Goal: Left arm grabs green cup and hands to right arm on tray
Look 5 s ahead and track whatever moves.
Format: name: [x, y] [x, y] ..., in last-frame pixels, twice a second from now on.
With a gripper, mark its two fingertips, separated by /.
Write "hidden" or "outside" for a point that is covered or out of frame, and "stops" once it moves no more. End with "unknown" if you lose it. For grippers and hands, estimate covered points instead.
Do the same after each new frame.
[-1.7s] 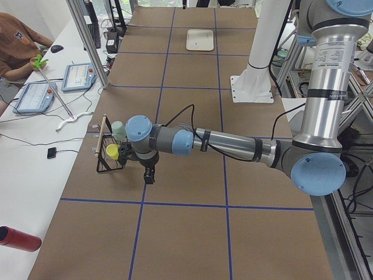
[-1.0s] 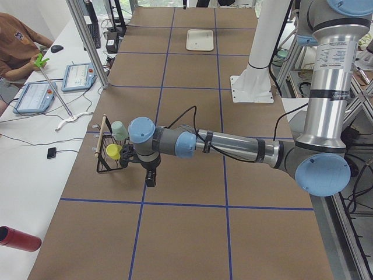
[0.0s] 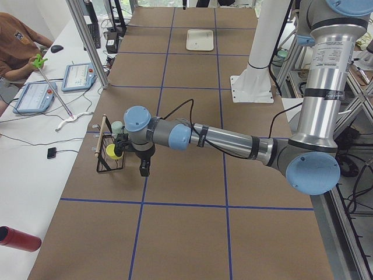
pale green cup: [119, 131] [119, 131] [119, 131] [119, 131] [119, 131] [119, 131] [119, 131] [119, 131] [119, 131] [121, 127] [129, 109]
robot's left gripper: [147, 173]/[150, 155] [141, 162]/[144, 145] [136, 141]/[140, 125] [132, 128]/[135, 115] [124, 127]/[128, 115] [122, 132]/[126, 120] [120, 133]/[124, 121] [118, 132]/[123, 120] [118, 133]/[122, 122] [117, 134]/[121, 124] [110, 125]/[113, 116]

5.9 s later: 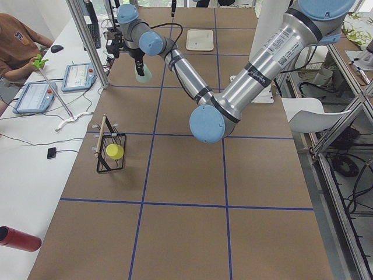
pale green cup: [143, 73] hidden hidden hidden [183, 17] [184, 16] [186, 14] [187, 13] stops
robot's left gripper: [140, 77]/[139, 67] [159, 61]/[157, 51] [168, 48]/[164, 37] [178, 35]/[171, 26] [185, 28]/[177, 19] [187, 24]/[178, 16] [188, 22]/[180, 15] [191, 22]/[182, 14] [194, 22]/[185, 15] [194, 22]/[186, 15] [195, 24]/[183, 13]
robot's right gripper: [173, 17]/[173, 12] [170, 26]/[173, 26] [176, 28]/[179, 33] [184, 27]/[186, 37] [184, 22]/[187, 35] [184, 20]/[188, 34] [188, 18]/[190, 32] [189, 17]/[191, 29] [189, 17]/[191, 29] [190, 23]/[190, 24] [190, 23]/[190, 24]

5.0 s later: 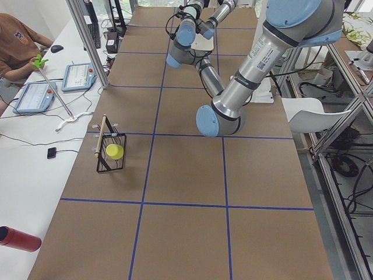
pale green cup: [189, 12] [188, 18] [186, 23] [184, 26] [183, 22] [182, 26] [180, 31] [184, 31] [191, 30] [196, 32] [200, 35]
robot's left gripper: [196, 23]/[183, 12] [189, 31]/[178, 18] [186, 33]/[175, 19] [178, 43]/[168, 28] [167, 67]/[159, 51] [161, 94]/[154, 77] [156, 117]/[150, 99] [148, 137]/[143, 117] [145, 153]/[143, 133] [145, 155]/[144, 135] [146, 155]/[145, 135]
robot's right gripper: [190, 23]/[190, 24] [186, 26]/[187, 27] [185, 32]/[185, 32] [183, 29]/[183, 30] [184, 23]/[185, 23] [184, 25]/[184, 26] [180, 30]/[180, 30] [180, 29]/[180, 29] [192, 28]/[192, 28] [197, 31]/[197, 31] [198, 33]/[198, 32]

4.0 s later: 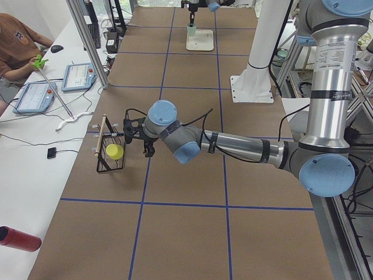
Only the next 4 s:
pale green cup: [191, 30] [196, 32] [200, 35] stops
robot's left gripper: [145, 153]/[143, 133] [145, 155]/[144, 135] [146, 155]/[145, 135] [151, 158]/[151, 138] [161, 175]/[163, 156] [168, 185]/[171, 166] [172, 190]/[174, 171] stops
robot's right gripper: [192, 28]/[192, 28] [197, 31]/[197, 31] [198, 33]/[198, 32] [197, 30]/[196, 27] [191, 20]/[190, 16] [186, 10]/[185, 5] stops

